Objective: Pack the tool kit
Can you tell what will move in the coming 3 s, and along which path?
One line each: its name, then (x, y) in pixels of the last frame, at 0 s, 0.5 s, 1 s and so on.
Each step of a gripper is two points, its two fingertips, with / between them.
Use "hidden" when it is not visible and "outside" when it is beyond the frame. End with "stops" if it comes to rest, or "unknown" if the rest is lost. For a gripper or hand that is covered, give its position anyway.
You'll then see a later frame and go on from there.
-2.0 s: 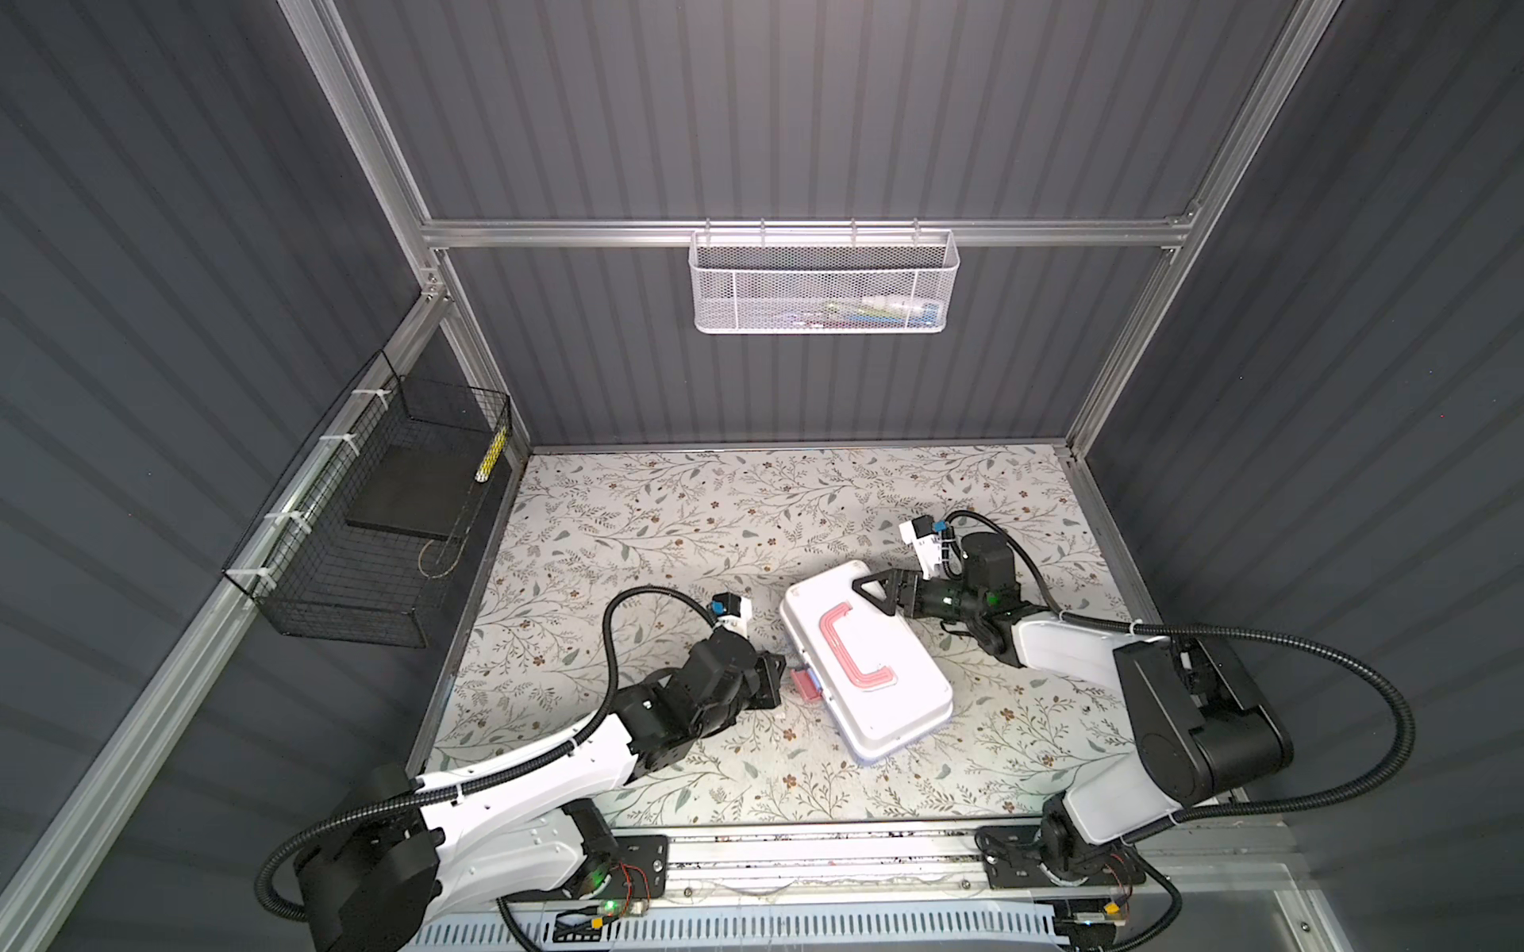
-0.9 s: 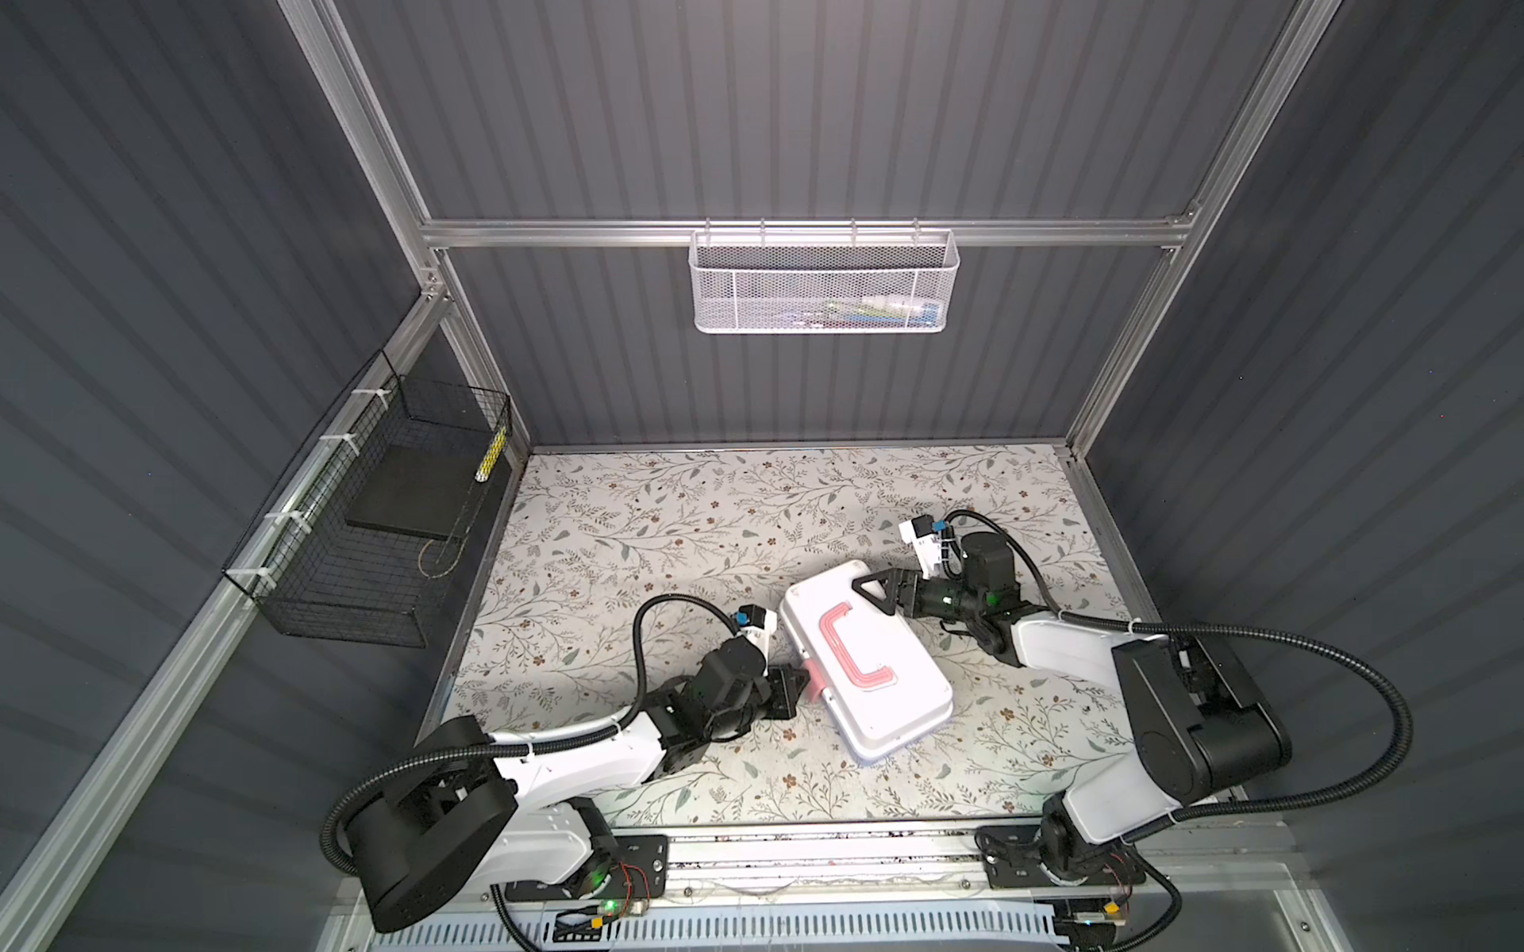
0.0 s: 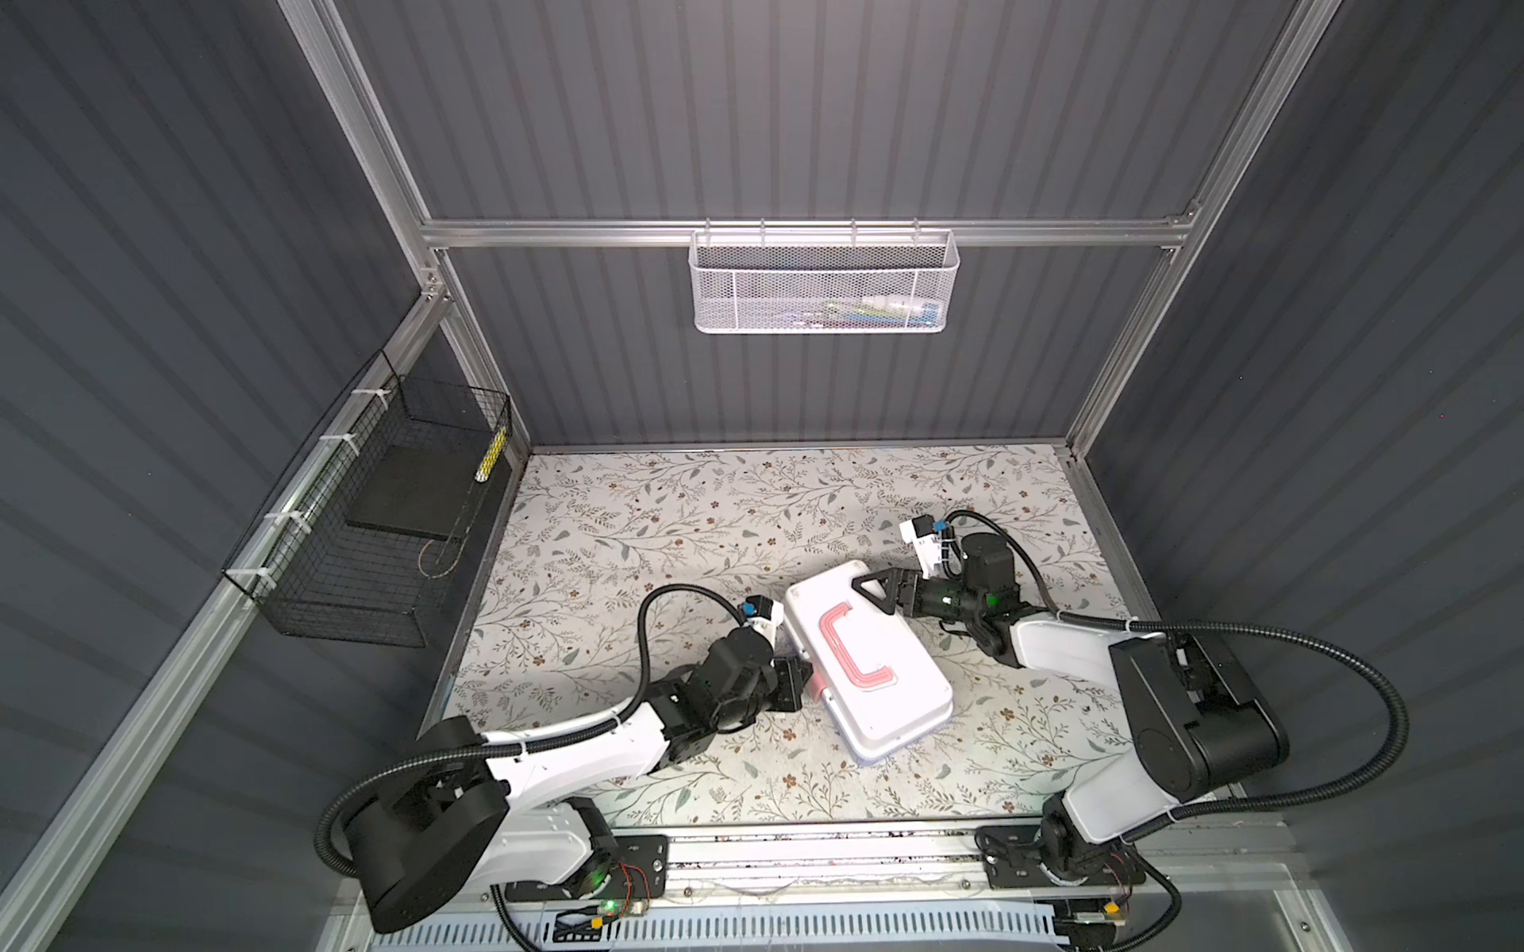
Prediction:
robot's left gripper: (810, 669)/(813, 669) (777, 675)/(780, 675) (801, 685)/(802, 686) (809, 686)/(810, 686) (786, 655)/(787, 655) (583, 591)/(601, 586) (559, 607)/(619, 592)
robot's right gripper: (852, 587)/(870, 587) (852, 587)/(870, 587) (852, 588)/(871, 588) (852, 587)/(869, 587) (864, 594)/(883, 597) (1004, 557)/(1056, 571) (1017, 597)/(1079, 614)

